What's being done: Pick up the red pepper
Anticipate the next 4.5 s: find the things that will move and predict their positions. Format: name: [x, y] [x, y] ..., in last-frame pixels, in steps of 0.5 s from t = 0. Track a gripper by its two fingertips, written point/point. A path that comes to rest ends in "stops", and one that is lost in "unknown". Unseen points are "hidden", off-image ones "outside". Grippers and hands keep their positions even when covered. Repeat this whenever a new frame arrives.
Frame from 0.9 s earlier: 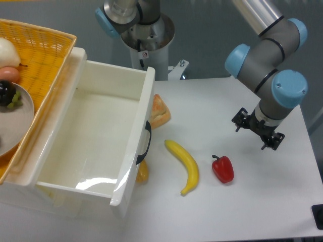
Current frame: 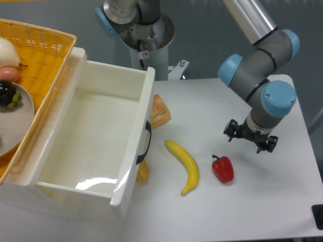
red bell pepper: [223, 169] [223, 169] [223, 169] [223, 169] [223, 169] [223, 169] [223, 169] [224, 170] [229, 167] [244, 153]
gripper: [257, 150]/[231, 140] [252, 154]/[225, 151] [245, 158]/[219, 162] [238, 163]/[213, 169] [233, 167]/[208, 174] [234, 167]/[209, 172] [233, 167]/[211, 171] [228, 168]/[214, 170] [228, 168]/[223, 168] [244, 153]/[240, 152]

